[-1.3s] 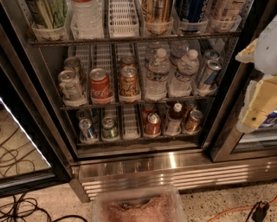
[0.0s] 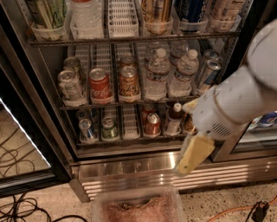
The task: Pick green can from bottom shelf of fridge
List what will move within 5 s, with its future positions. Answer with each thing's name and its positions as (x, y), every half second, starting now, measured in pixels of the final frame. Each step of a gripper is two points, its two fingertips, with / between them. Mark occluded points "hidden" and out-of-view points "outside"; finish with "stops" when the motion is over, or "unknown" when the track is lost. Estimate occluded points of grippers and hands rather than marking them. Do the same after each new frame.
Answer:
robot gripper: (183, 107)/(177, 173) (167, 128)/(158, 192) (153, 131)/(141, 189) (143, 128)/(128, 179) (140, 130)/(123, 175) (137, 132)/(117, 171) (131, 129)/(111, 165) (123, 122)/(104, 158) (120, 120)/(101, 156) (115, 117)/(96, 147) (112, 116)/(94, 136)

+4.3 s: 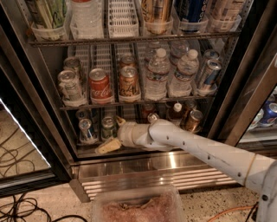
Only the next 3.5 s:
green can: (110, 128) (109, 127) (108, 126) (106, 123) (103, 120) (105, 121) (111, 127) (117, 134)
robot gripper: (116, 117)/(96, 151) (113, 116)/(95, 139) (111, 115)/(95, 132) (108, 112)/(95, 126) (106, 108)/(92, 122) (107, 109)/(92, 122) (112, 115)/(98, 129) (116, 120)/(104, 136)

